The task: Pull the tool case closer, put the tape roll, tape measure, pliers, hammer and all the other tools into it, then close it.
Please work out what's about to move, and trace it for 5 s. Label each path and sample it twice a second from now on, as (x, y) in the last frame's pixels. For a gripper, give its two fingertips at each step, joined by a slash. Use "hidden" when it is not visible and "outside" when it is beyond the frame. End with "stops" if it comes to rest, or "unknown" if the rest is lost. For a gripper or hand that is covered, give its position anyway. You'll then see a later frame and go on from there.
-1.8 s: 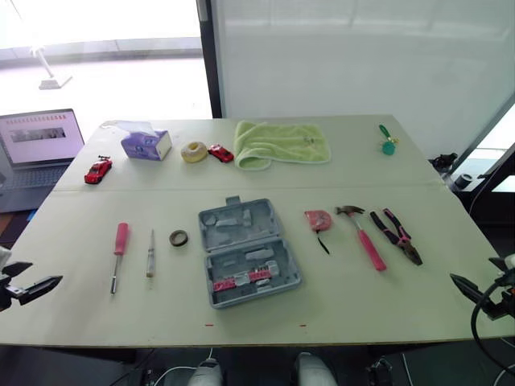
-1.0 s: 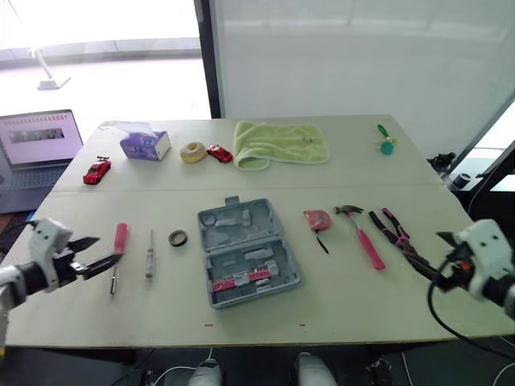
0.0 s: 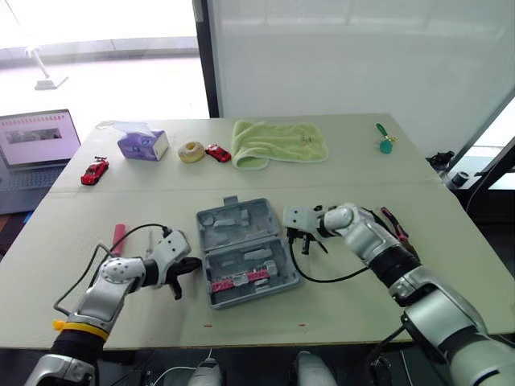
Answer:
grey tool case: (247, 253) (252, 261) (257, 275) (258, 294) (258, 305) stops
left gripper: (202, 263)/(200, 260) (211, 261)/(209, 258) (218, 268)/(216, 265) (213, 288)/(210, 285) (207, 301)/(204, 296) (210, 300)/(207, 296) (213, 300)/(210, 297) (181, 284)/(178, 281) (114, 267)/(101, 263) (74, 265)/(43, 261) (93, 253)/(63, 247)
right gripper: (288, 236)/(290, 230) (289, 249)/(291, 244) (293, 268)/(295, 264) (297, 285)/(299, 280) (298, 293)/(300, 288) (297, 295)/(299, 290) (296, 297)/(297, 292) (337, 289)/(340, 283) (418, 281)/(434, 271) (449, 283)/(484, 264) (408, 272)/(436, 249)

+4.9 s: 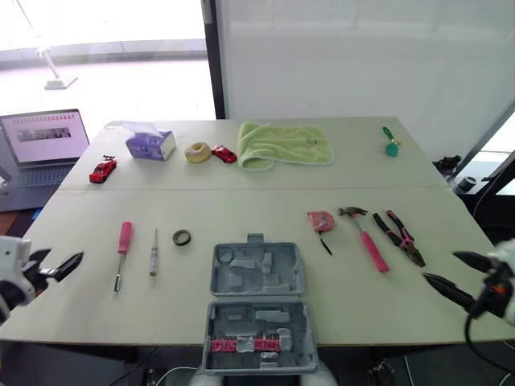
black tape roll: (179, 238) (179, 238) (179, 238) (179, 238) (185, 233) (202, 227) (217, 248) (222, 254) stops
left gripper: (84, 252)/(51, 249) (129, 256)/(110, 242) (174, 260)/(169, 235) (190, 256)/(186, 234) (193, 237)/(192, 231) (208, 233)/(205, 228) (220, 256)/(219, 250) (225, 262)/(224, 255) (227, 261)/(226, 254) (225, 263)/(228, 247) (226, 263)/(229, 243)
right gripper: (422, 273)/(452, 253) (352, 265)/(370, 236) (282, 257)/(288, 220) (266, 253)/(272, 216) (265, 255)/(270, 218) (263, 257)/(270, 220) (262, 259)/(269, 222) stops

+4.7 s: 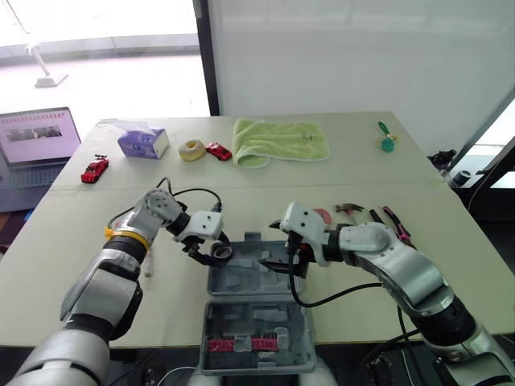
black tape roll: (222, 253) (223, 253) (224, 253) (227, 253) (234, 253) (240, 253) (241, 253) (238, 253) (235, 253) (208, 226) (190, 239)
left gripper: (224, 265)/(229, 243) (227, 261)/(229, 243) (230, 258)/(229, 242) (232, 256)/(229, 241) (231, 253)/(230, 239) (231, 251)/(230, 238) (234, 254)/(234, 242) (239, 262)/(239, 247) (245, 264)/(242, 254) (218, 234)/(215, 228) (199, 247)/(197, 239)
right gripper: (260, 262)/(269, 226) (260, 262)/(269, 225) (260, 262)/(269, 225) (260, 261)/(269, 225) (260, 261)/(269, 225) (260, 261)/(269, 225) (260, 263)/(269, 227) (261, 265)/(270, 229) (263, 266)/(272, 230) (266, 267)/(275, 230) (270, 269)/(279, 233)

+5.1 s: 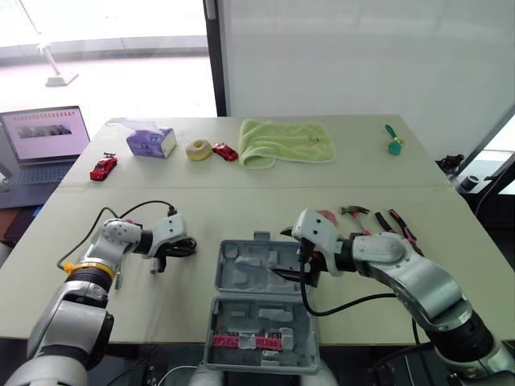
black tape roll: (188, 244) (188, 242) (188, 241) (191, 236) (207, 233) (226, 248) stops
left gripper: (196, 252)/(194, 244) (195, 254)/(192, 240) (194, 256)/(191, 236) (199, 242)/(197, 236) (213, 240)/(211, 234) (230, 256)/(229, 249) (232, 258)/(231, 252) (233, 256)/(232, 248) (235, 254)/(235, 242) (238, 251)/(239, 236) (236, 256)/(237, 238)

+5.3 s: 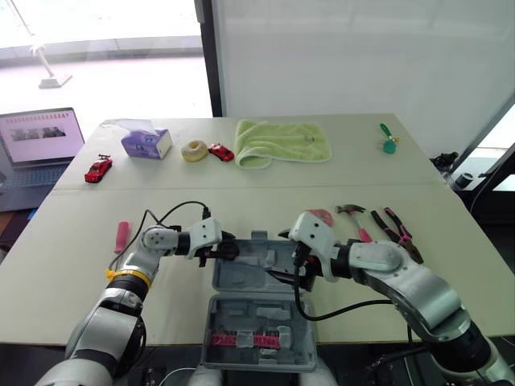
pink tape measure: (319, 220) (319, 220) (319, 220) (319, 220) (319, 220) (319, 220) (319, 220) (319, 220) (319, 220) (332, 253) (342, 288)
left gripper: (237, 254)/(236, 236) (234, 253)/(235, 236) (231, 247)/(230, 232) (198, 246)/(195, 234) (90, 265)/(80, 254) (141, 277)/(132, 254) (192, 289)/(184, 254) (209, 295)/(201, 255) (212, 294)/(204, 253) (219, 295)/(212, 255) (225, 296)/(219, 256)
right gripper: (266, 271)/(278, 235) (266, 271)/(278, 234) (277, 264)/(290, 230) (310, 262)/(327, 231) (401, 271)/(429, 249) (360, 256)/(387, 245) (319, 242)/(345, 241) (311, 235)/(329, 236) (315, 232)/(324, 232) (331, 266)/(335, 265) (339, 308)/(350, 304)

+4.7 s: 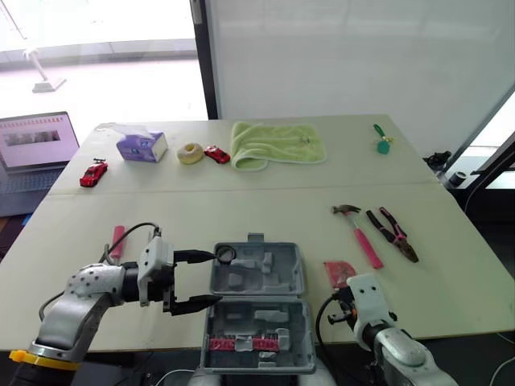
pink tape measure: (341, 275) (342, 296) (343, 318) (343, 318) (342, 317) (333, 293) (310, 247) (292, 255) (285, 257) stops
left gripper: (223, 297)/(217, 257) (226, 296)/(221, 255) (229, 294)/(224, 254) (226, 300)/(221, 259) (216, 306)/(211, 264) (211, 300)/(205, 259) (208, 292)/(201, 254) (212, 291)/(205, 254) (213, 292)/(206, 255) stops
right gripper: (339, 289)/(344, 288) (339, 320)/(355, 314) (340, 351)/(366, 341) (358, 330)/(358, 289) (348, 334)/(336, 294) (329, 310)/(325, 275) (304, 263)/(305, 230) (288, 269)/(288, 242) (282, 271)/(282, 243) (283, 271)/(282, 240) (283, 269)/(286, 243)

